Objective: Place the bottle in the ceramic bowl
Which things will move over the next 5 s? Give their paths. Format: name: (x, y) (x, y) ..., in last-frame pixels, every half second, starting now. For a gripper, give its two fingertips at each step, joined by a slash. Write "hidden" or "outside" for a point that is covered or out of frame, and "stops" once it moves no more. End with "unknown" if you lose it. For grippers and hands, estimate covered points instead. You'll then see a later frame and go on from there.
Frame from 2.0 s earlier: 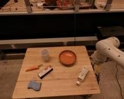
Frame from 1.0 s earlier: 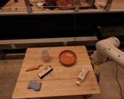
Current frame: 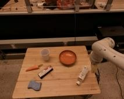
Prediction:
robot's right gripper: (92, 71)/(89, 57) (91, 71)/(88, 57) (90, 71)/(86, 58) (89, 71)/(85, 58) (89, 72)/(84, 59) (89, 72)/(83, 60) (89, 73)/(82, 61) (88, 73)/(82, 62) (88, 74)/(81, 63) (87, 75)/(80, 63) (86, 75)/(80, 64)

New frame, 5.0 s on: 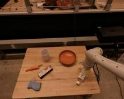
clear plastic bottle with white label: (82, 75) (82, 75) (82, 75) (82, 75) (82, 75) (82, 75) (81, 74) (81, 74) (80, 73) (80, 71) (80, 70)
robot's right gripper: (86, 75)/(80, 64) (86, 76)/(79, 65) (85, 77)/(79, 65) (85, 77)/(79, 66) (84, 78)/(79, 66) (84, 78)/(78, 66) (83, 77)/(78, 66) (83, 77)/(78, 66) (82, 76)/(77, 66) (80, 73)/(78, 69) (79, 69)/(79, 68)

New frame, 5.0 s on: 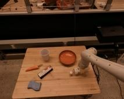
clear plastic bottle with white label: (80, 70) (81, 67) (79, 64) (78, 61) (76, 59) (75, 58) (75, 57) (74, 57) (74, 57) (73, 56) (72, 56)
robot's right gripper: (79, 69)/(79, 68) (79, 66)/(79, 65) (78, 62)/(77, 61) (76, 59)/(76, 59) (75, 58)/(75, 57) (74, 57)/(74, 57) (73, 57)/(73, 56) (72, 57)/(72, 56) (72, 56)/(71, 56) (73, 58)/(70, 54) (72, 57)/(70, 53)

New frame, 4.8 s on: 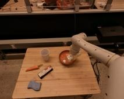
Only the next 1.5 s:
robot's right gripper: (72, 58)/(70, 54) (72, 58)/(69, 53) (73, 58)/(68, 52) (73, 58)/(68, 52)

